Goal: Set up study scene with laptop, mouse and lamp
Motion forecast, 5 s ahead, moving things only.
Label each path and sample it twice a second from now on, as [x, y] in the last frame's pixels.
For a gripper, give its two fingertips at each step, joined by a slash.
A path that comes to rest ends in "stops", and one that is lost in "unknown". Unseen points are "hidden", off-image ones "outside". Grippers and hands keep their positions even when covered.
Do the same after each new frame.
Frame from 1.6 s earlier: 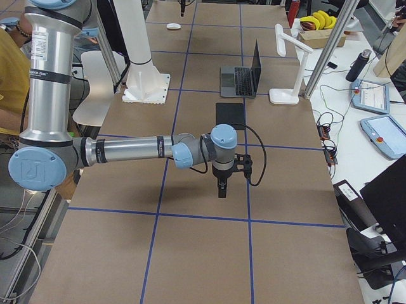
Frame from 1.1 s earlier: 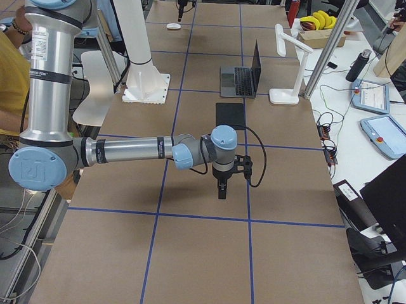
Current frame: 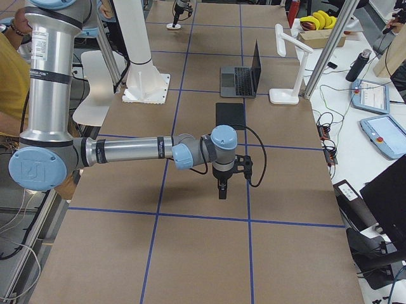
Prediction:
white computer mouse: [173, 26] [173, 26] [173, 26] [173, 26] [172, 26] [173, 26] [182, 35] [192, 44] [202, 56] [214, 70] [222, 85]
robot's left gripper: [175, 23]/[173, 29] [174, 24]/[172, 30] [174, 26]/[172, 31] [173, 26]/[171, 30] [172, 25]/[170, 28] [171, 28]/[170, 30] [179, 34]/[178, 37] [189, 45]/[189, 47] [200, 55]/[201, 58] [211, 67]/[212, 72] [224, 89]/[225, 95]
robot's right gripper: [222, 179]/[222, 198] [222, 179]/[222, 198] [222, 179]/[222, 198] [222, 178]/[223, 197] [222, 178]/[223, 197] [222, 178]/[223, 197] [222, 178]/[223, 197] [223, 179]/[223, 198] [220, 187]/[222, 207] [211, 197]/[214, 219] [208, 200]/[211, 222]

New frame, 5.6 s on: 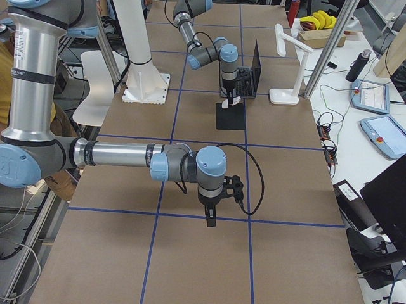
white computer mouse: [231, 102] [234, 108] stops
robot's left gripper: [229, 101]/[230, 107] [232, 104]/[233, 111] [230, 103]/[231, 112] [226, 95]/[226, 104] [225, 67]/[223, 76] [234, 35]/[230, 42] [237, 9]/[233, 15] outside/[224, 1] outside stops
robot's right gripper: [208, 201]/[210, 223] [208, 201]/[210, 223] [209, 200]/[211, 223] [207, 201]/[210, 224] [206, 203]/[208, 225] [207, 201]/[209, 223] [212, 198]/[213, 220] [215, 196]/[216, 219] [215, 195]/[216, 217] [216, 194]/[218, 216] [218, 194]/[221, 215]

